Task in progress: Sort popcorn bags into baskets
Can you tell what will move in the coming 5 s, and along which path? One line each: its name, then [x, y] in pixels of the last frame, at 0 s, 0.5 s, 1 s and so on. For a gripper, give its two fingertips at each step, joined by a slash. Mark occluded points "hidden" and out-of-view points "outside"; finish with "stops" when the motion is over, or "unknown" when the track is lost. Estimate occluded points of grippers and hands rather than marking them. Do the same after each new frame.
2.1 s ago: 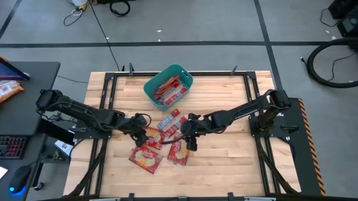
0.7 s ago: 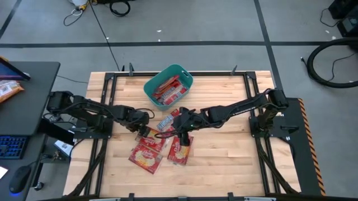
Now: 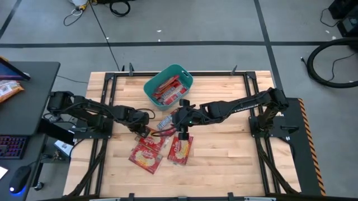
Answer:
red popcorn bag: [152, 139] [154, 141] [159, 139] [162, 128] [165, 123] [166, 122] [167, 120] [171, 104] [169, 95] [168, 86] [167, 79]
robot's left gripper: [141, 132]/[141, 133] [143, 133]/[143, 133] [151, 130]/[151, 130] [158, 125]/[158, 125] [161, 123]/[161, 123] [163, 119]/[164, 119] [160, 115]/[161, 119] [153, 107]/[156, 111] [157, 98]/[159, 101] [157, 92]/[159, 95] [159, 93]/[160, 97]
robot's right gripper: [171, 125]/[172, 116] [172, 123]/[172, 115] [174, 130]/[175, 122] [169, 128]/[170, 119] [167, 126]/[166, 116] [167, 124]/[167, 121] [171, 122]/[171, 121] [174, 105]/[174, 103] [170, 78]/[171, 78] [168, 71]/[168, 72] [174, 72]/[174, 72]

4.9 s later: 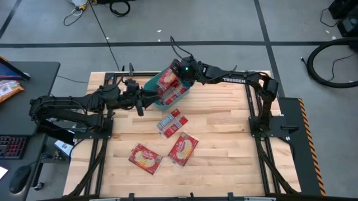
robot's left gripper: [158, 93]/[160, 97] [158, 90]/[159, 95] [158, 90]/[159, 96] [158, 90]/[159, 96] [158, 90]/[159, 96] [159, 98]/[160, 104] [159, 116]/[159, 119] [157, 143]/[159, 147] [152, 159]/[155, 162] [149, 160]/[151, 165] [138, 152]/[142, 159]
robot's right gripper: [173, 71]/[174, 72] [172, 79]/[172, 79] [171, 79]/[172, 81] [170, 76]/[174, 81] [169, 74]/[173, 78] [169, 76]/[174, 77] [175, 103]/[178, 99] [183, 130]/[184, 123] [184, 139]/[184, 132] stops

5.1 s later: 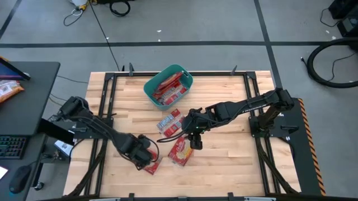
red popcorn bag: [145, 159] [145, 159] [146, 160] [147, 160] [148, 161] [149, 160] [152, 159] [155, 158] [158, 156] [161, 155] [162, 153]
robot's left gripper: [135, 151]/[140, 158] [132, 151]/[137, 155] [133, 150]/[137, 153] [131, 152]/[136, 155] [133, 154]/[137, 157] [137, 154]/[137, 154] [139, 152]/[139, 152] [144, 151]/[144, 151] [147, 148]/[147, 148] [152, 145]/[152, 145] [154, 142]/[154, 142]
robot's right gripper: [185, 138]/[185, 131] [185, 140]/[185, 132] [185, 140]/[185, 133] [184, 140]/[183, 133] [183, 138]/[183, 130] [183, 137]/[183, 129] [175, 143]/[175, 136] [170, 148]/[170, 142] [164, 151]/[164, 143] [163, 152]/[163, 143] [161, 148]/[161, 144]

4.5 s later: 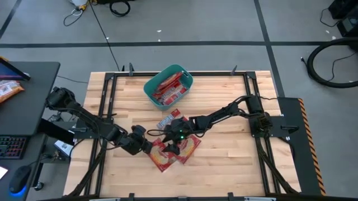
red popcorn bag: [161, 155] [162, 153] [163, 151] [164, 137] [166, 118] [166, 104] [165, 90] [165, 82] stops
robot's left gripper: [152, 145]/[152, 145] [154, 142]/[154, 142] [153, 142]/[155, 143] [147, 137]/[151, 139] [148, 127]/[148, 129] [147, 115]/[148, 120] [146, 113]/[148, 119] [146, 112]/[148, 119] [145, 111]/[147, 117] [144, 109]/[147, 115] [146, 112]/[147, 117]
robot's right gripper: [163, 152]/[163, 143] [161, 148]/[161, 144] [160, 144]/[161, 142] [159, 137]/[160, 136] [167, 114]/[168, 113] [170, 86]/[171, 86] [173, 80]/[174, 82] [173, 77]/[174, 79] [169, 75]/[172, 78] [168, 74]/[171, 76] [171, 82]/[175, 81]

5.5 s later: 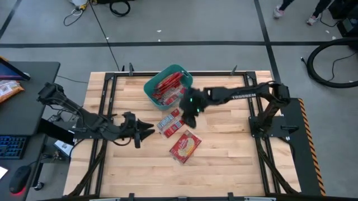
red popcorn bag: [185, 147] [185, 147] [185, 147] [185, 147] [183, 145] [180, 143] [179, 130] [175, 107] [169, 90] [167, 86] [167, 84]
robot's right gripper: [180, 122]/[181, 118] [193, 148]/[189, 142] [193, 153]/[188, 146] [198, 148]/[193, 142] [196, 146]/[195, 144] [192, 143]/[192, 142] [189, 130]/[189, 130] [188, 106]/[188, 106] [178, 86]/[178, 86] [174, 79]/[174, 79] [175, 74]/[174, 71]

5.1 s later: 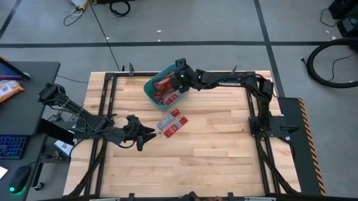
red and blue popcorn bag: [172, 123] [172, 123] [172, 123] [172, 123] [172, 123] [172, 123] [172, 123] [173, 123] [174, 123] [174, 115] [169, 100]
robot's right gripper: [175, 74]/[175, 71] [172, 89]/[171, 86] [179, 110]/[178, 106] [181, 124]/[179, 118] [184, 129]/[182, 122] [179, 129]/[178, 123] [175, 123]/[174, 118] [177, 125]/[176, 120] [179, 123]/[178, 122] [179, 115]/[179, 115] [178, 101]/[178, 101]

